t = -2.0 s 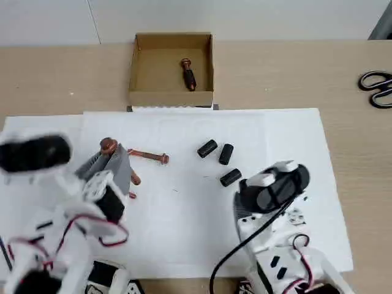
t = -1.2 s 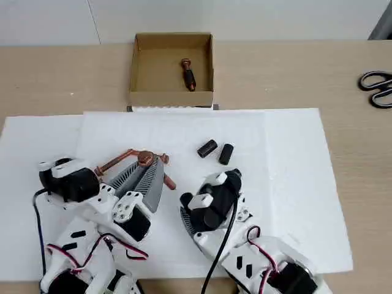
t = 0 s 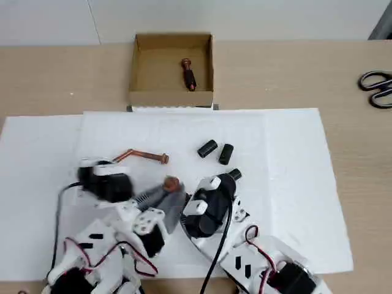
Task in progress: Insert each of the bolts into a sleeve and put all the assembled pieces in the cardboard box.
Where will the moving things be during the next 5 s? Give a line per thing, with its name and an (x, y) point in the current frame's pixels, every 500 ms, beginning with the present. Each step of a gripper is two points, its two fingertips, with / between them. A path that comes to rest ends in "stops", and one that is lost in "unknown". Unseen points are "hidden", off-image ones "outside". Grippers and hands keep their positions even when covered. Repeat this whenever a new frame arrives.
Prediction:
copper bolt: (184, 198) (190, 203) (195, 208) (200, 203) hidden hidden hidden hidden (179, 74) stops
black sleeve: (191, 204) hidden hidden hidden hidden hidden (244, 78) hidden hidden hidden (184, 81)
left gripper: (173, 183)/(183, 184) (179, 187)/(190, 190) (170, 186)/(190, 203) (148, 179)/(157, 185) (123, 175)/(128, 177) (104, 173)/(109, 176) (112, 173)/(117, 176) (115, 173)/(121, 176) stops
right gripper: (182, 211)/(196, 201) (184, 213)/(198, 202) (186, 213)/(199, 202) (187, 203)/(201, 195) (211, 187)/(225, 180) (242, 158)/(255, 153) (238, 102)/(251, 98) (211, 71)/(225, 66) (185, 75)/(198, 71) (177, 83)/(193, 77) (178, 91)/(196, 84)

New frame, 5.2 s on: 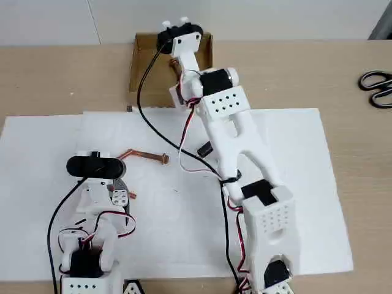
black sleeve: (207, 148) (207, 148) (207, 148) (207, 148) (207, 148) (206, 148) (201, 146) (209, 127) (243, 132) (278, 168) (288, 189)
black sleeve: (230, 178) (230, 178) (230, 178) (230, 178) (230, 178) (228, 174) (226, 172) stops
left gripper: (115, 173)/(121, 176) (115, 173)/(121, 176) (115, 173)/(121, 176) (115, 173)/(121, 176) (115, 173)/(121, 176) (115, 173)/(121, 176) (115, 173)/(121, 176) (115, 173)/(121, 176) (111, 161)/(118, 163) (118, 153)/(123, 159) (120, 148)/(122, 159)
right gripper: (179, 96)/(197, 89) (188, 118)/(206, 113) (192, 130)/(210, 127) (194, 140)/(213, 141) (194, 145)/(213, 148) (197, 145)/(212, 148) (196, 143)/(208, 147) (203, 124)/(215, 128) (237, 129)/(249, 133) (272, 164)/(285, 169) (281, 185)/(295, 191)

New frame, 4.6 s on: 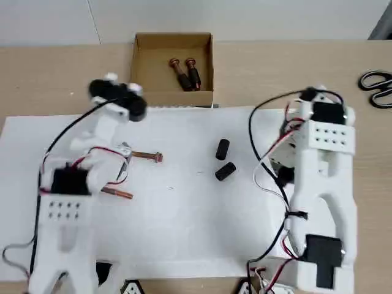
copper bolt: (143, 156) (143, 156) (143, 156) (143, 156) (143, 156) (143, 156) hidden (155, 106) (135, 121) (135, 145) (156, 162)
black sleeve: (285, 176) (288, 193) (288, 203) (288, 204) (288, 204) (287, 203) (282, 200) hidden (257, 193) (257, 194) hidden
left gripper: (119, 151)/(125, 159) (120, 147)/(122, 159) (129, 146)/(127, 164) (140, 145)/(138, 161) (146, 149)/(144, 162) (148, 149)/(147, 157) (153, 126)/(153, 134) (158, 99)/(163, 105) (134, 109)/(144, 112) (129, 131)/(140, 130) (145, 152)/(156, 149)
right gripper: (279, 172)/(292, 178) (282, 188)/(296, 194) (282, 198)/(295, 205) (282, 198)/(295, 205) (282, 198)/(295, 205) (281, 198)/(294, 204) (274, 193)/(287, 199) (261, 188)/(276, 189) (249, 191)/(265, 187) (228, 193)/(242, 186) (199, 194)/(212, 185)

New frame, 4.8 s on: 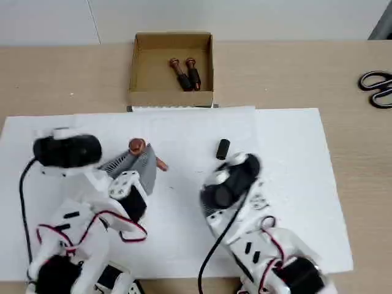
copper bolt: (151, 157) (163, 170) (173, 181) (173, 180) (172, 175) (183, 189) (190, 194) (195, 196) (212, 185) (238, 161) hidden
left gripper: (140, 146)/(150, 144) (153, 159)/(164, 158) (164, 170)/(175, 169) (164, 169)/(174, 167) (161, 163)/(172, 161) (173, 176)/(183, 175) (176, 181)/(189, 184) (159, 179)/(185, 189) (127, 172)/(140, 175) (116, 169)/(123, 171) (115, 169)/(122, 172)
right gripper: (202, 192)/(216, 184) (194, 196)/(207, 187) (188, 200)/(199, 189) (186, 201)/(198, 190) (187, 202)/(198, 190) (186, 203)/(198, 192) (187, 202)/(199, 191) (188, 202)/(200, 190) (201, 189)/(213, 179) (222, 155)/(237, 148) (211, 129)/(225, 123)

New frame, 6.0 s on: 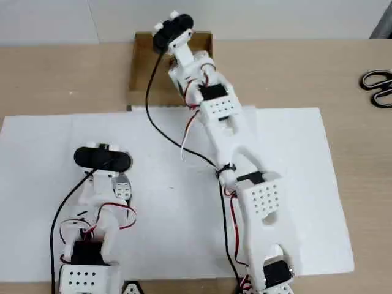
black sleeve: hidden hidden (223, 149) (223, 149) (223, 149) (223, 149) (223, 149) (223, 149) (220, 143) (213, 126) (208, 112)
left gripper: (115, 170)/(122, 173) (115, 170)/(122, 173) (115, 170)/(122, 173) (114, 169)/(121, 172) (111, 168)/(118, 170) (111, 168)/(118, 170) (111, 168)/(118, 170) (111, 168)/(118, 170) (111, 168)/(118, 170) (109, 168)/(116, 170) (103, 168)/(110, 171)
right gripper: (172, 85)/(184, 78) (180, 91)/(195, 82) (190, 99)/(208, 90) (205, 120)/(224, 115) (211, 140)/(231, 141) (213, 149)/(233, 151) (215, 149)/(231, 151) (216, 148)/(230, 150) (214, 141)/(227, 143) (207, 123)/(220, 125) (209, 117)/(222, 119)

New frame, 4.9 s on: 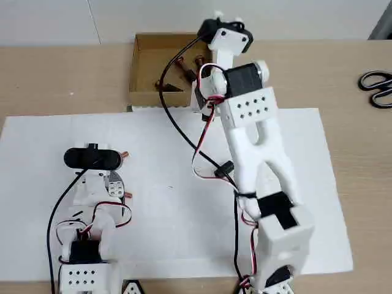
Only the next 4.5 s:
copper bolt: (110, 190) (110, 190) (110, 190) (110, 190) (110, 190) (111, 190) (111, 189) (115, 182) (119, 174) (119, 173)
left gripper: (108, 168)/(115, 170) (84, 171)/(92, 173) (60, 175)/(70, 175) (68, 180)/(79, 179) (77, 185)/(88, 182) (85, 188)/(95, 185) (94, 192)/(102, 188) (99, 194)/(109, 186) (103, 189)/(118, 179) (110, 180)/(126, 170)
right gripper: (202, 110)/(214, 111) (239, 149)/(252, 151) (276, 188)/(290, 192) (279, 192)/(292, 196) (281, 195)/(295, 200) (282, 193)/(295, 197) (282, 190)/(296, 195) stops

